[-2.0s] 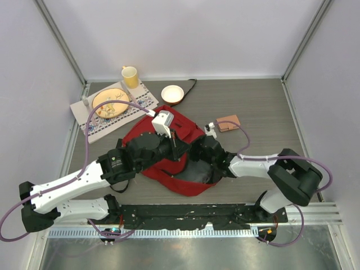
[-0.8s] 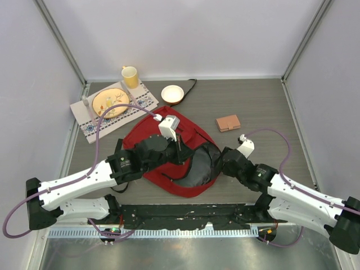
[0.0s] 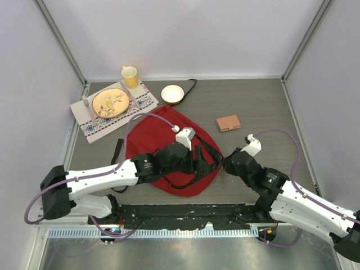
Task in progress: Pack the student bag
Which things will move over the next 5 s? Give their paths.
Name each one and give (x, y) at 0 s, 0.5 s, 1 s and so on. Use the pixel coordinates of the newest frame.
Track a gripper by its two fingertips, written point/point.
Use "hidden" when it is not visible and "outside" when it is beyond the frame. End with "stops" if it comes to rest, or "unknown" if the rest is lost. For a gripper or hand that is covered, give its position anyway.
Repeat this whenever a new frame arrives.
red backpack: (171, 151) (170, 152) (170, 152) (170, 152) (170, 152) (170, 152) (171, 152) (176, 150) (180, 149) stops
robot's left gripper: (198, 163)/(209, 165) (175, 157)/(191, 159) (160, 174)/(176, 172) (142, 177)/(159, 172) (141, 178)/(158, 172) (153, 171)/(168, 166) (164, 168)/(166, 167) (176, 165)/(177, 165) (182, 163)/(182, 163) stops
robot's right gripper: (223, 160)/(223, 160) (218, 152)/(228, 156) (199, 160)/(211, 163) (202, 160)/(214, 163) (205, 157)/(217, 160) (214, 156)/(226, 160) (219, 165)/(230, 169) (215, 158)/(223, 161) (206, 151)/(213, 151) (187, 180)/(195, 175) (186, 173)/(194, 169)

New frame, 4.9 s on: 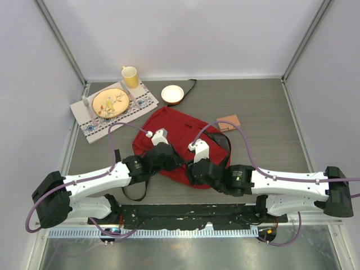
robot's left gripper: (183, 161)/(184, 161) (184, 161)/(185, 161) (186, 161)/(186, 161) (186, 161)/(187, 161) (182, 163)/(183, 163) (174, 165)/(175, 164) (171, 165)/(188, 165) (183, 182)/(199, 177) (187, 185)/(198, 172) (191, 177)/(194, 173) (187, 174)/(187, 174)
robot's right gripper: (186, 173)/(194, 169) (186, 174)/(194, 170) (190, 175)/(198, 171) (195, 171)/(195, 171) (203, 170)/(203, 170) (208, 168)/(208, 168) (206, 169)/(206, 169) (207, 169)/(207, 169) (207, 169)/(207, 169) (206, 168)/(206, 168) (210, 167)/(210, 167)

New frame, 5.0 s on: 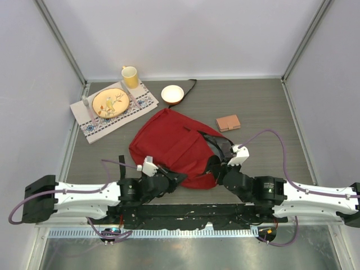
red backpack: (179, 150) (178, 150) (180, 149) (180, 149) (180, 150) (178, 151) (175, 153) stops
robot's left gripper: (185, 175)/(185, 175) (165, 179)/(165, 179) (170, 182)/(181, 172) (195, 181)/(202, 168) (197, 180)/(197, 180) (189, 180)/(189, 180) (180, 184)/(180, 184) (162, 188)/(171, 184) (188, 168)/(204, 176) (201, 177)/(215, 189) (206, 179)/(206, 179)
robot's right gripper: (212, 166)/(212, 166) (218, 163)/(218, 163) (211, 166)/(211, 166) (209, 168)/(209, 168) (213, 170)/(213, 170) (216, 168)/(216, 168) (219, 167)/(219, 167) (217, 167)/(217, 167) (216, 165)/(216, 165) stops

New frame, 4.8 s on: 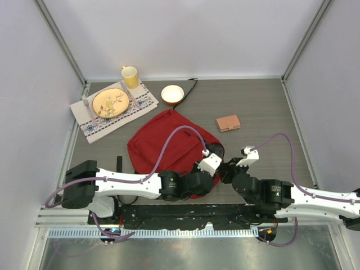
red backpack: (175, 154) (175, 157) (178, 165) (178, 165) (178, 165) (177, 166) (175, 168) (175, 168) (175, 168) (175, 169) (172, 170)
robot's left gripper: (204, 176)/(209, 180) (208, 190)/(208, 190) (200, 205)/(200, 205) (184, 185)/(202, 196) (204, 174)/(222, 183) (212, 183)/(212, 183) (200, 193)/(200, 193) (196, 184)/(212, 194) (207, 177)/(219, 180) (211, 183)/(211, 183) (199, 192)/(199, 192)
robot's right gripper: (217, 163)/(217, 163) (218, 163)/(218, 163) (220, 157)/(220, 157) (216, 153)/(216, 153) (217, 153)/(217, 153) (218, 155)/(218, 155) (209, 161)/(209, 161) (212, 159)/(212, 159) (214, 160)/(214, 160) (214, 162)/(214, 162) (203, 165)/(203, 165)

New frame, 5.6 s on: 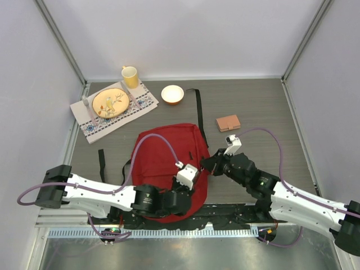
red backpack: (170, 172) (167, 164) (175, 173) (175, 173) (176, 174) (177, 174) (178, 173) (179, 172) (179, 172) (179, 172) (181, 170)
robot's left gripper: (194, 189)/(194, 189) (190, 179)/(190, 179) (201, 204)/(201, 204) (201, 202)/(201, 202) (204, 204)/(204, 204) (205, 204)/(205, 204) (198, 207)/(210, 219) (189, 199)/(203, 209) (190, 188)/(206, 196) (156, 176)/(174, 174) (144, 174)/(162, 169)
robot's right gripper: (202, 160)/(202, 160) (204, 156)/(204, 156) (206, 171)/(206, 171) (211, 166)/(211, 166) (216, 168)/(216, 168) (216, 166)/(216, 166) (219, 161)/(219, 161) (223, 167)/(223, 167) (220, 164)/(230, 168) (211, 165)/(222, 168) (217, 165)/(217, 165)

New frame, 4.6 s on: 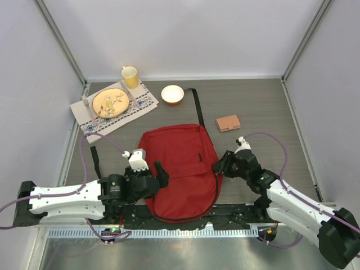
red backpack: (179, 172) (182, 169) (185, 165) stops
robot's left gripper: (150, 178)/(168, 175) (145, 171)/(163, 166) (153, 158)/(171, 154) (145, 152)/(164, 148) (147, 147)/(165, 143) (171, 140)/(189, 137) (197, 140)/(216, 141) (202, 146)/(218, 148) (205, 150)/(215, 151) (209, 151)/(213, 151) (211, 151)/(211, 151)
robot's right gripper: (213, 166)/(218, 168) (218, 162)/(218, 162) (222, 161)/(224, 162) (219, 153)/(229, 158) (224, 149)/(238, 157) (225, 149)/(239, 157) (232, 151)/(240, 157) (241, 152)/(247, 157) stops

